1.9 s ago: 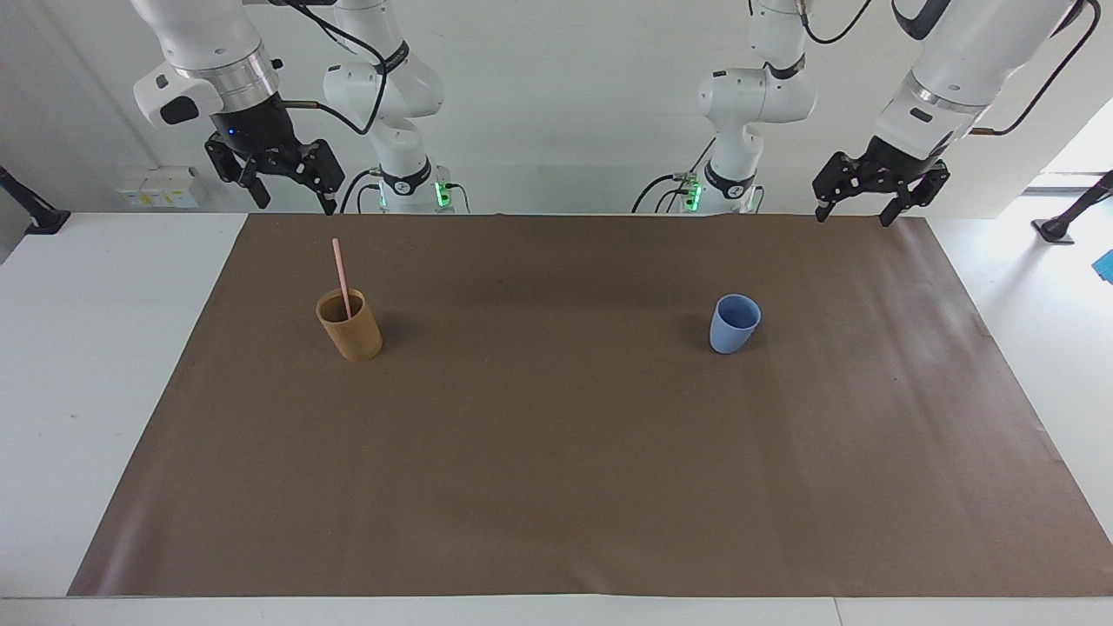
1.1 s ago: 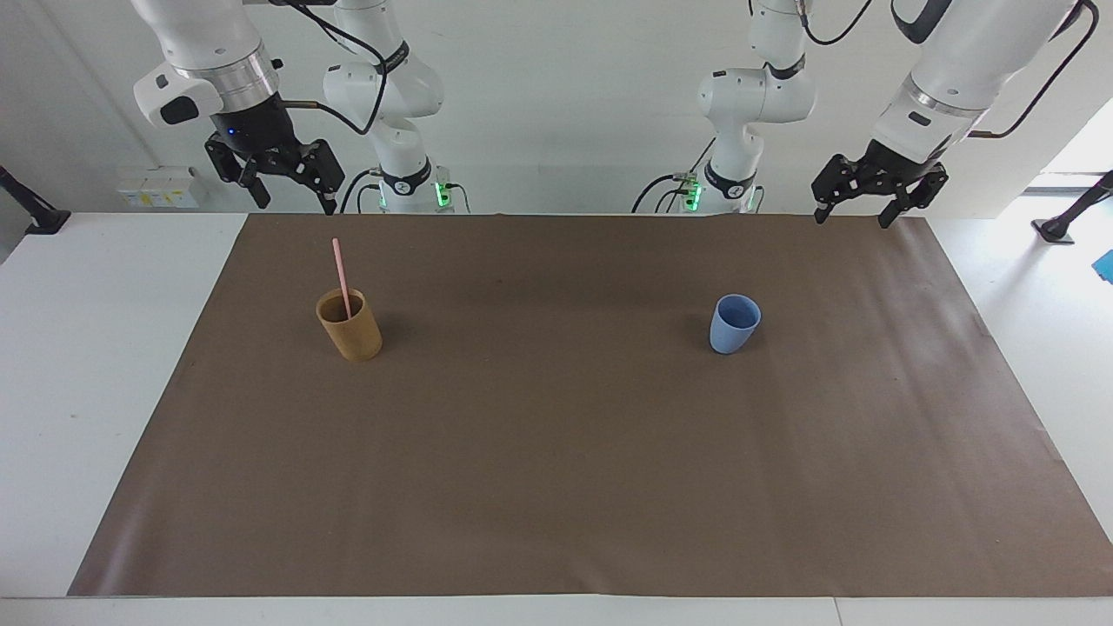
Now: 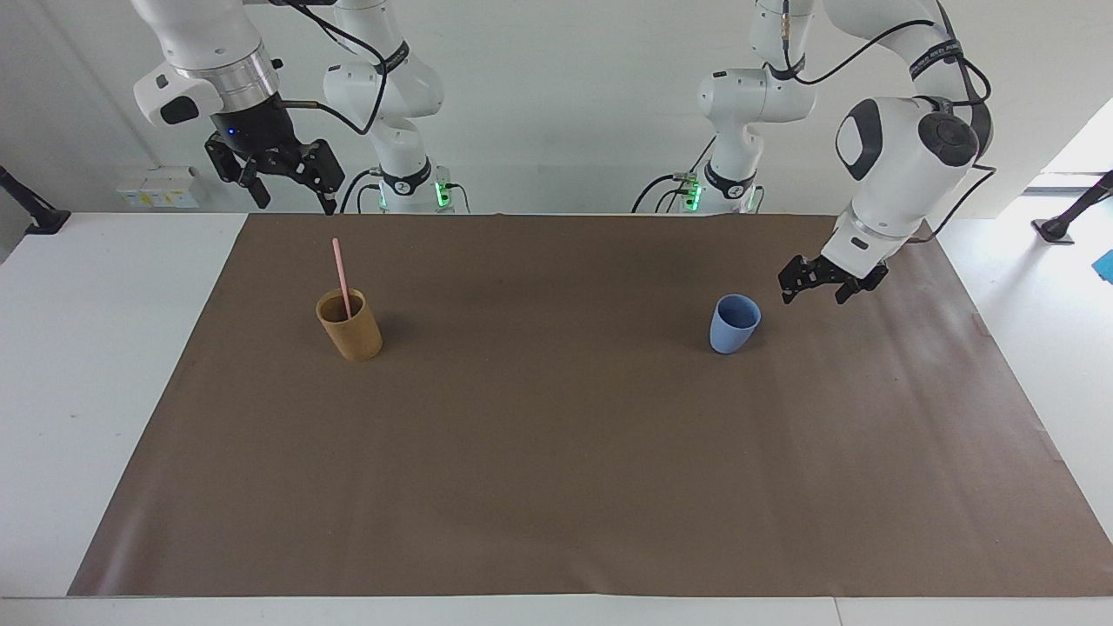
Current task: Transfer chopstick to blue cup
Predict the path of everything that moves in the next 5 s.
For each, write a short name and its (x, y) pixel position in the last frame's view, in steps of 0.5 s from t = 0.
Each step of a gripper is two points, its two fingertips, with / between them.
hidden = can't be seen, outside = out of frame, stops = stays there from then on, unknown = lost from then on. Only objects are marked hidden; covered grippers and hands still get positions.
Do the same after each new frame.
blue cup: (734, 323) (734, 323) (734, 323) (736, 321) (731, 317) (669, 332) (593, 355) (575, 352) stops
robot's left gripper: (791, 300)/(840, 300) (751, 315)/(797, 314) (737, 315)/(781, 314) (757, 318)/(762, 318) (758, 306)/(760, 306) (690, 322)/(692, 321) (606, 347)/(609, 347) (592, 342)/(594, 342) (581, 341)/(600, 339) (596, 325)/(646, 318) (720, 299)/(774, 292)
robot's right gripper: (267, 203)/(329, 209) (267, 203)/(329, 209) (267, 203)/(329, 209) (267, 203)/(329, 209) (267, 203)/(329, 209) (267, 203)/(329, 209) (267, 203)/(329, 209) (268, 199)/(330, 206) (258, 196)/(317, 201) (280, 231)/(335, 234) (307, 262)/(349, 259)

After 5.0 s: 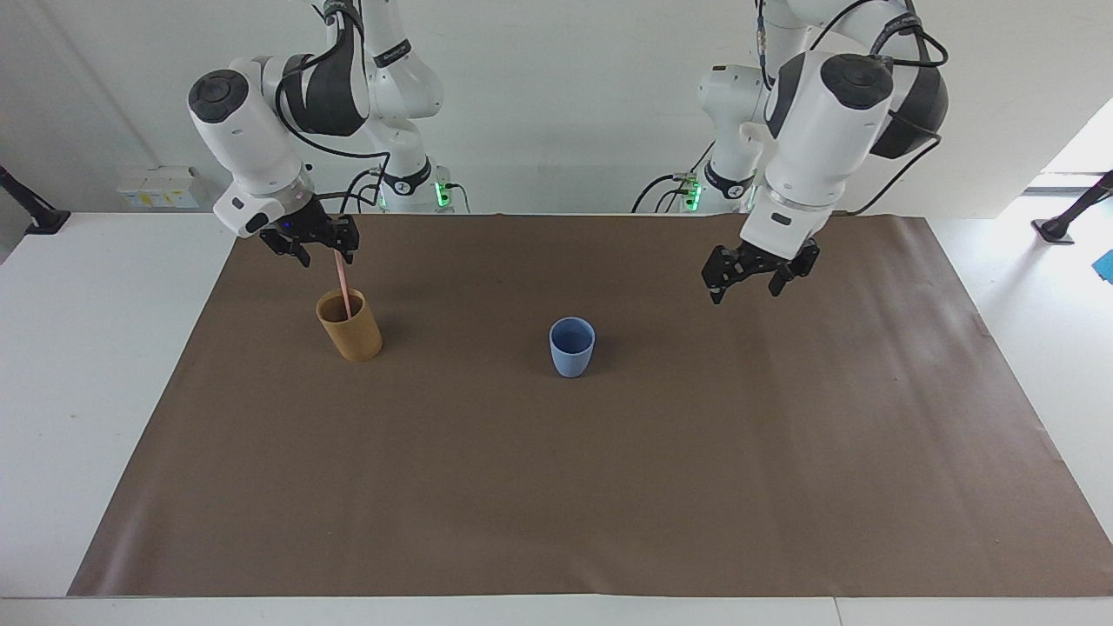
pink chopstick: (344, 294) (345, 295) (347, 299) (331, 273) (338, 246) (457, 227) (549, 235) (577, 268) (572, 308) stops
robot's left gripper: (717, 299)/(771, 292) (822, 287)/(879, 286) (859, 229)/(919, 232) (857, 218)/(918, 221) stops
robot's right gripper: (306, 262)/(349, 259) (331, 258)/(352, 256) (333, 258)/(338, 257) (309, 205)/(314, 205) (360, 175)/(365, 175) (486, 152)/(490, 153) (554, 177)/(557, 179) (576, 216)/(579, 219) (571, 256)/(574, 258) (566, 274)/(571, 278) (540, 268)/(570, 289)

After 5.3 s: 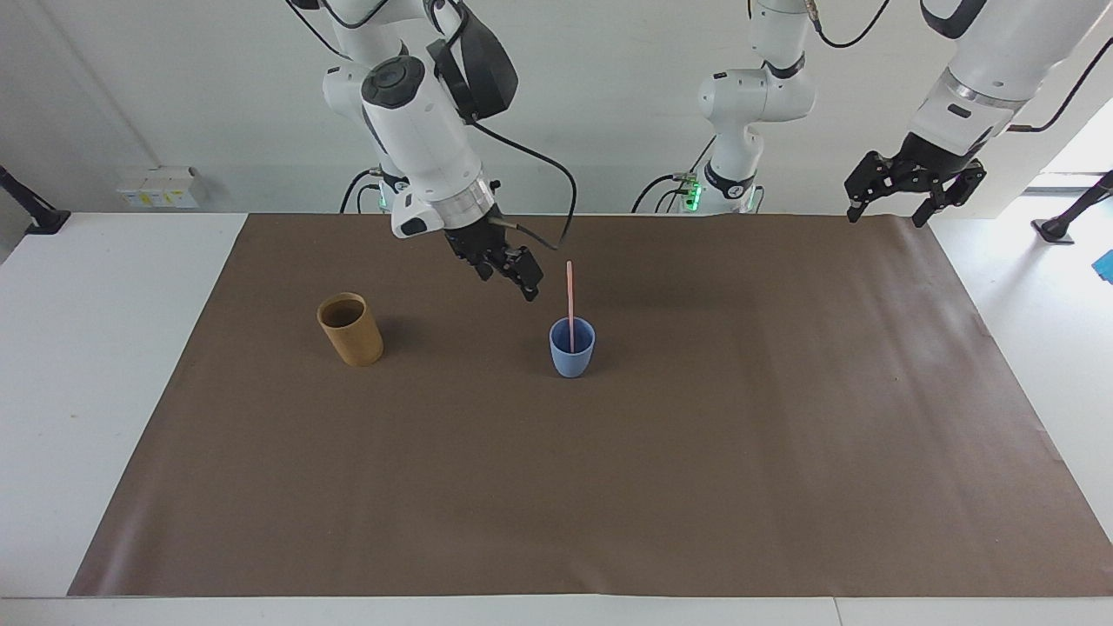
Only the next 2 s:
robot's right gripper: (492, 277)/(533, 296) (399, 246)/(453, 255) (368, 240)/(426, 245) (313, 208)/(373, 214) (298, 199)/(360, 204)

